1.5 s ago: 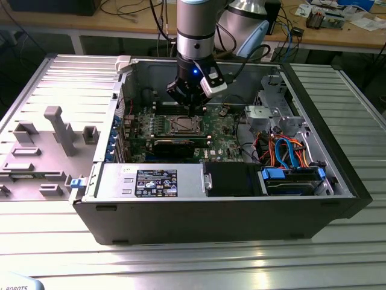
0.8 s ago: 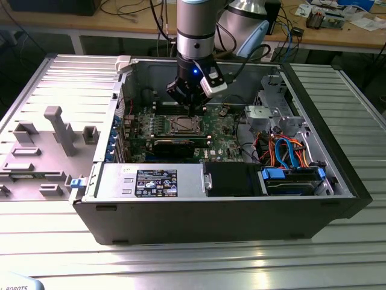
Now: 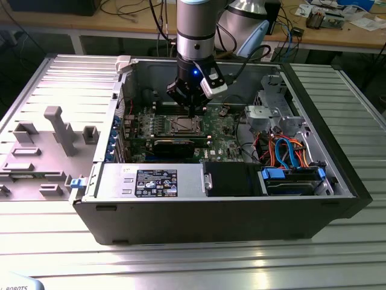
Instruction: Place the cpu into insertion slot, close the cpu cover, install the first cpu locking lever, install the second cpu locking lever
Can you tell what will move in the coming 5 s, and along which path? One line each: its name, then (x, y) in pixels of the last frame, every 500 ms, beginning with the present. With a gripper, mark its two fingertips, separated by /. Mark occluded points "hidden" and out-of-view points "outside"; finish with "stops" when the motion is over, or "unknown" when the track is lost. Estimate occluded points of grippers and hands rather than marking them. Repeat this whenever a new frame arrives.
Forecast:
gripper: (191, 122)/(191, 122) (191, 122)/(191, 122) (191, 122)/(191, 122) (191, 123)/(191, 123) (191, 124)/(191, 124) (191, 127)/(191, 127) (191, 129)/(191, 129) (190, 129)/(190, 129) (189, 131)/(189, 131) (187, 132)/(187, 132) (183, 134)/(183, 134)

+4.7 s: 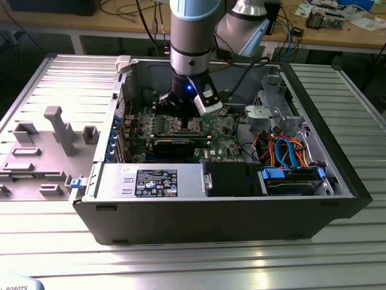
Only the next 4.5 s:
gripper: (185, 133)/(185, 133) (181, 134)/(181, 134) (177, 135)/(177, 135) (176, 136)/(176, 136) (175, 136)/(175, 136) (175, 136)/(174, 136) (175, 137)/(174, 137) (174, 138)/(173, 138) (172, 139)/(172, 139) (168, 141)/(168, 141)

